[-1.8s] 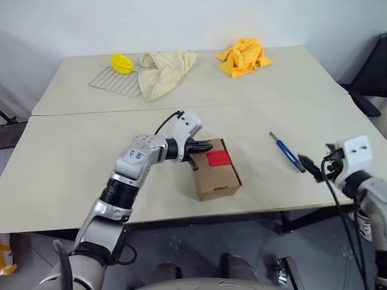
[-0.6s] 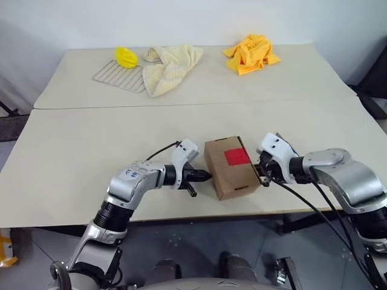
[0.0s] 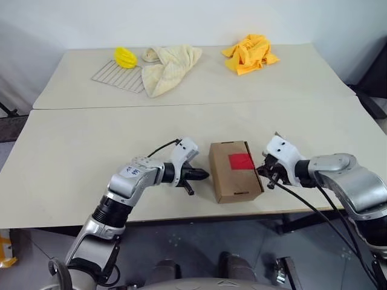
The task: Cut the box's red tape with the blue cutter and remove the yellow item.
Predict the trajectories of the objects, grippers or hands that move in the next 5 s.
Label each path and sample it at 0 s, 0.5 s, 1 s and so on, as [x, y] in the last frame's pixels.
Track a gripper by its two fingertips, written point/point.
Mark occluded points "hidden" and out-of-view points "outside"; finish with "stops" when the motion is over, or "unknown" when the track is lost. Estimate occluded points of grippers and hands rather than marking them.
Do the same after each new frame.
cardboard box with red tape: [236, 172] [236, 172] [238, 172] [239, 173] [241, 172] [242, 172] [242, 172] [238, 170] [241, 170] [248, 162] [253, 150]
left gripper: [210, 175]/[209, 173] [201, 149]/[200, 147] [212, 159]/[211, 156] [223, 168]/[222, 165] [229, 173]/[228, 171] [229, 173]/[228, 171] [226, 173]/[225, 170] [222, 173]/[220, 171] [227, 173]/[226, 170] [227, 167]/[226, 165] [224, 163]/[223, 161]
right gripper: [255, 170]/[258, 168] [267, 156]/[282, 140] [264, 165]/[281, 149] [261, 174]/[279, 158] [267, 192]/[285, 174] [277, 187]/[293, 174] [262, 173]/[264, 172] [250, 178]/[251, 175] [252, 177]/[253, 174] [257, 168]/[258, 166] [262, 154]/[264, 152]

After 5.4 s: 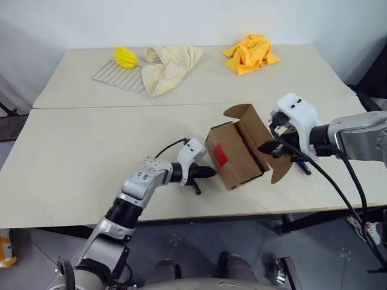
cardboard box with red tape: [247, 148] [249, 149] [252, 150] [255, 158] [254, 172] [254, 168] [249, 165] [252, 167] [255, 167] [250, 165] [241, 160]
yellow plush toy: hidden hidden hidden [232, 163] [239, 170] [235, 168] [230, 166] [237, 167] [240, 167] [235, 165] [223, 162]
left gripper: [217, 173]/[216, 172] [224, 146]/[222, 144] [235, 153]/[233, 151] [219, 162]/[218, 159] [213, 179]/[212, 178] [213, 177]/[212, 175] [200, 169]/[199, 167] [205, 124]/[202, 119] [249, 138]/[247, 119] [259, 172]/[258, 146] [244, 168]/[241, 144]
right gripper: [258, 149]/[261, 147] [260, 148]/[263, 146] [264, 147]/[267, 146] [283, 161]/[285, 159] [278, 176]/[281, 174] [275, 167]/[290, 159] [280, 159]/[303, 144] [293, 160]/[315, 143] [305, 171]/[330, 154] [315, 180]/[341, 163] [317, 181]/[344, 164]

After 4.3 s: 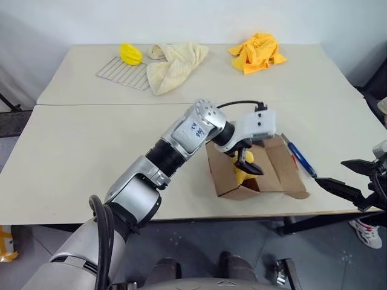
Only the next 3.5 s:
cardboard box with red tape: [254, 167] [244, 162] [235, 158] [231, 155] [232, 155] [236, 158] [234, 159] [231, 159]
yellow plush toy: [239, 166] [228, 163] [216, 161] [206, 159] [202, 162] [217, 150] [178, 110] [130, 121]
left gripper: [264, 174]/[265, 147] [250, 170]/[248, 145] [236, 166]/[231, 142] [222, 164]/[215, 142] [210, 170]/[206, 152] [222, 152]/[218, 145] [183, 112]/[179, 107] [138, 124]/[136, 120]
right gripper: [314, 179]/[340, 163] [316, 180]/[343, 164] [318, 181]/[345, 165] [319, 177]/[346, 160] [315, 174]/[340, 154] [314, 174]/[338, 153] [315, 156]/[336, 134] [307, 141]/[324, 117]

